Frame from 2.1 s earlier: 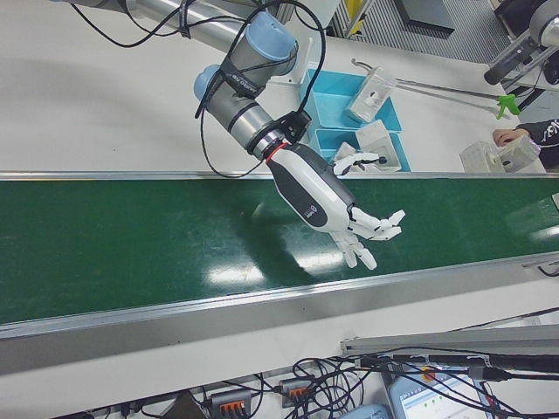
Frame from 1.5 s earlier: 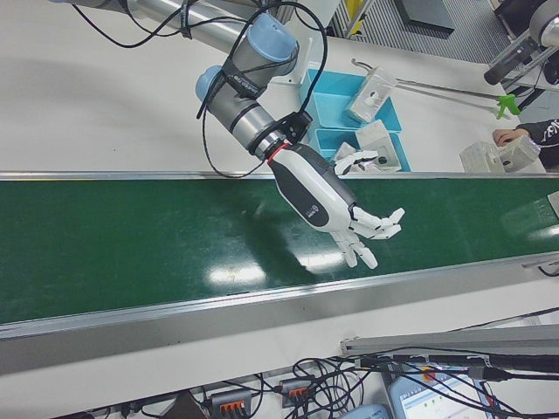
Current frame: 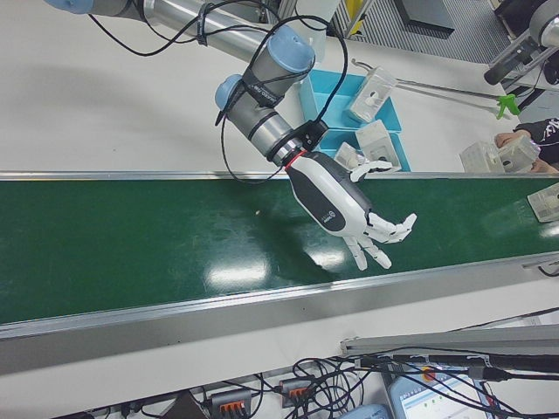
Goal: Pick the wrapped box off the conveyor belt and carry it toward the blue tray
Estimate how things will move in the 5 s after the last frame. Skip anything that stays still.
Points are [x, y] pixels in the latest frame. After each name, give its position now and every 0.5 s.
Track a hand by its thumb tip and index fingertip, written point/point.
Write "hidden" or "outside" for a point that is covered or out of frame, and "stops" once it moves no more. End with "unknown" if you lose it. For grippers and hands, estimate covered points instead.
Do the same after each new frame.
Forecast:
wrapped white box: [554, 200] [551, 200] [548, 199] [544, 199] [537, 198] [531, 198] [526, 198] [520, 198] [514, 198] [505, 199] [496, 199]
plastic-wrapped pale box: [483, 161] [483, 161] [483, 161] [490, 161] [507, 162] [521, 164] [536, 166] [544, 167] hidden hidden hidden
white robot hand: [391, 166]/[415, 216] [393, 165]/[416, 213] [394, 164]/[417, 210] [393, 166]/[416, 210] [390, 171]/[414, 210] [390, 171]/[415, 208] [389, 172]/[415, 206] [387, 168]/[411, 207] [385, 160]/[405, 211] stops
human hand on the left: [505, 143]/[499, 147] [506, 150]/[498, 142] [507, 157]/[497, 138] [513, 165]/[496, 146] [526, 169]/[503, 163] [535, 167]/[517, 164] [545, 164]/[531, 166] [551, 165]/[542, 167] [543, 159]/[539, 158] [522, 132]/[516, 135] [500, 105]/[493, 112]

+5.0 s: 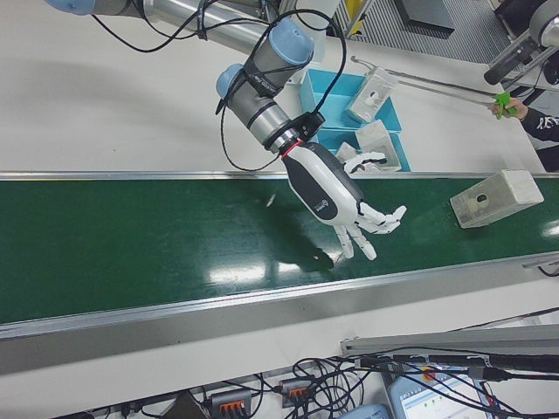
wrapped white box: [496, 199] [487, 199] [479, 199] [469, 199] [459, 200] [449, 200] [439, 201] [433, 201] [419, 201] [406, 200] [396, 199]

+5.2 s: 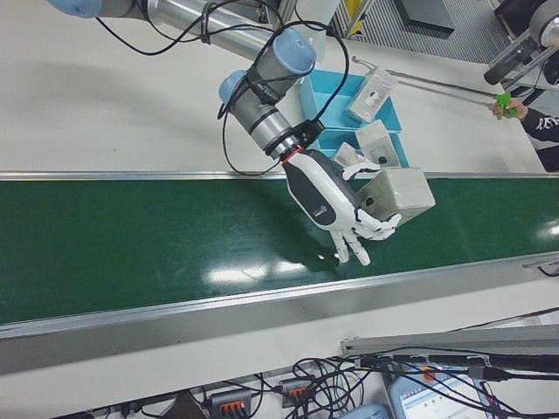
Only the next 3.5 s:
wrapped white box: [392, 199] [387, 196] [382, 194] [377, 184] [391, 138] [400, 104] [392, 103] [386, 103]
white robot hand: [380, 168]/[400, 215] [381, 167]/[401, 213] [383, 166]/[403, 211] [367, 157]/[390, 200] [375, 112]/[405, 149] [386, 79]/[419, 116] [390, 77]/[419, 125] [393, 75]/[420, 133]

